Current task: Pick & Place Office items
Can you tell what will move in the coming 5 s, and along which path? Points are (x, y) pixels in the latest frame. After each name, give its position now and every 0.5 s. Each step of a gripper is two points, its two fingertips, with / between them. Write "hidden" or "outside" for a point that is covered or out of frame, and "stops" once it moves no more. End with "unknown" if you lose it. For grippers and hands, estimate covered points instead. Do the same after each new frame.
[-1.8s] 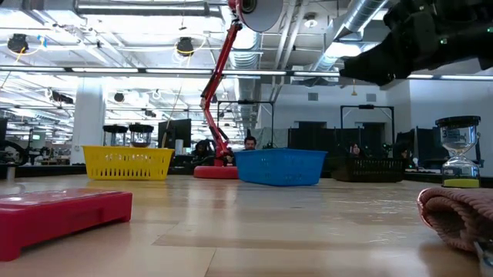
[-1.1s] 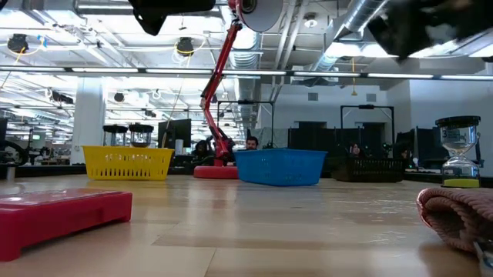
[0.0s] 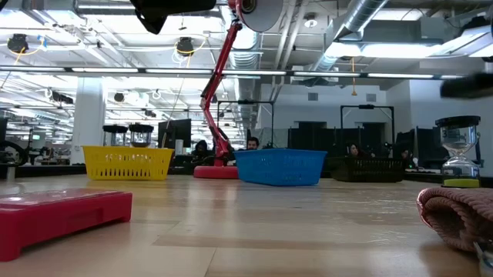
pink patterned tape roll: hidden (449, 37) (370, 74) (350, 111) (310, 122) (287, 122) hidden hidden hidden hidden hidden
robot's left gripper: (216, 1)/outside (216, 1)/outside (216, 1)/outside (220, 5)/outside (228, 17)/(228, 1) stops
robot's right gripper: outside (416, 49)/(415, 50) (349, 80)/(348, 80) (334, 118)/(334, 117) (291, 113)/(291, 113) (274, 130)/(275, 130) (275, 163)/(275, 163) (275, 168)/(276, 168) (273, 168)/(277, 167) (272, 158)/(275, 157) (280, 139)/(281, 138)

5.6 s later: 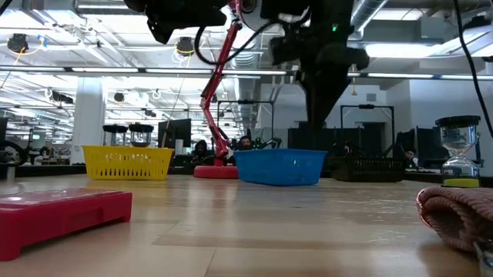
robot's left gripper: (227, 19)/(227, 3) (226, 20)/(227, 2) (221, 31)/(222, 15) (227, 33)/(229, 18) (230, 35)/(232, 20) (230, 35)/(232, 20) (231, 37)/(234, 22) (234, 37)/(237, 26) (237, 44)/(241, 33) stops
robot's right gripper: (317, 126)/(313, 125) (348, 84)/(339, 87) (385, 43)/(371, 53) (368, 47)/(350, 55) (318, 55)/(302, 60) (413, 62)/(368, 81) outside outside outside outside outside

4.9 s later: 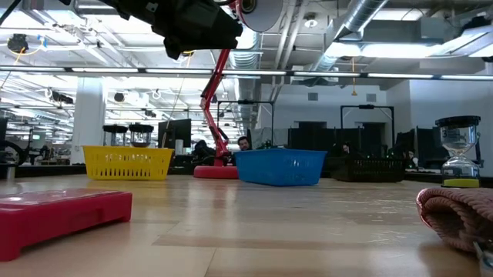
small black stapler: hidden hidden hidden hidden hidden (356, 95) (358, 121) (360, 147) (361, 158) stops
robot's right gripper: outside outside outside outside/(475, 51) (372, 73)/(373, 76) (353, 97)/(358, 98) (358, 126)/(365, 126) (354, 157)/(364, 157) (355, 164)/(366, 164) stops

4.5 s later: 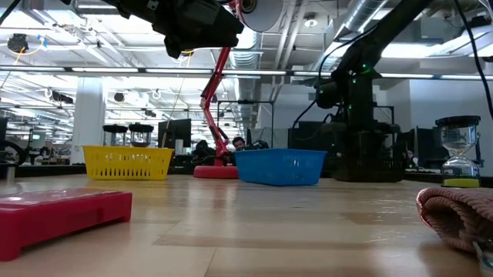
robot's left gripper: (239, 41)/(243, 30) (239, 41)/(243, 30) (239, 41)/(243, 30) (239, 41)/(243, 30) (239, 41)/(243, 30) (239, 41)/(243, 30) (239, 41)/(243, 30) (239, 41)/(243, 30) (239, 41)/(243, 30) (243, 48)/(249, 38) (244, 52)/(251, 42)
robot's right gripper: (355, 164)/(368, 164) (358, 164)/(367, 164) (366, 164)/(367, 163) (369, 163)/(369, 163) (380, 174)/(380, 174) (369, 178)/(369, 178) (377, 170)/(377, 170) (364, 123)/(364, 123) (367, 104)/(367, 104) (350, 57)/(350, 57) (342, 67)/(336, 73)

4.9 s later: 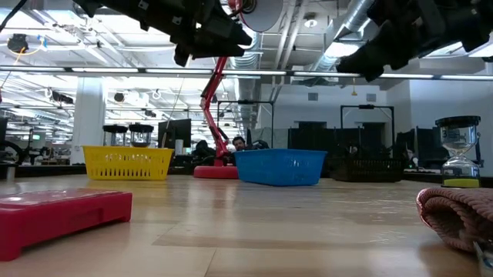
hourglass with yellow sand: (459, 155) (469, 155) (480, 155) (490, 155) (490, 155) (490, 155) (491, 155) (486, 149) (442, 131) (360, 118) (286, 124)
robot's left gripper: (244, 52)/(251, 43) (244, 51)/(251, 42) (244, 51)/(251, 42) (245, 51)/(251, 42) (245, 50)/(251, 41) (245, 50)/(251, 41) (245, 50)/(251, 41) (245, 50)/(251, 41) (245, 50)/(251, 41) (245, 50)/(251, 41) (213, 40)/(217, 33)
robot's right gripper: (342, 64)/(337, 69) (380, 86)/(363, 95) (452, 123)/(424, 133) (478, 137)/(446, 141) outside/(481, 141) outside/(487, 142) outside/(479, 144) outside/(476, 145) (459, 107)/(436, 115) (360, 89)/(348, 99) (290, 102)/(279, 108)

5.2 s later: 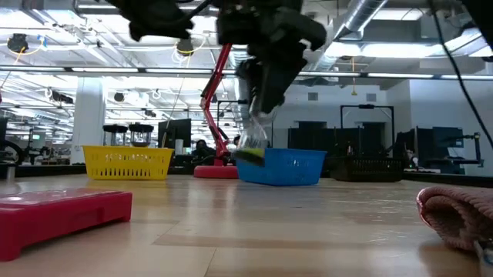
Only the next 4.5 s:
hourglass with yellow sand: (257, 126) (252, 137) (247, 149) (249, 151) (252, 151) stops
robot's left gripper: (191, 36)/(194, 28) (169, 57)/(170, 51) (172, 50)/(174, 43) (173, 48)/(175, 41) (174, 47)/(176, 39) (183, 60)/(185, 51) (207, 50)/(211, 37) (221, 47)/(225, 34) (224, 44)/(228, 31) (225, 47)/(230, 34)
robot's right gripper: (269, 111)/(258, 116) (260, 133)/(247, 137) (263, 133)/(248, 137) (269, 101)/(257, 110) (286, 31)/(274, 48) (349, 10)/(323, 33) (368, 68)/(343, 81) (369, 76)/(349, 87) (361, 85)/(345, 95) (345, 102)/(333, 113)

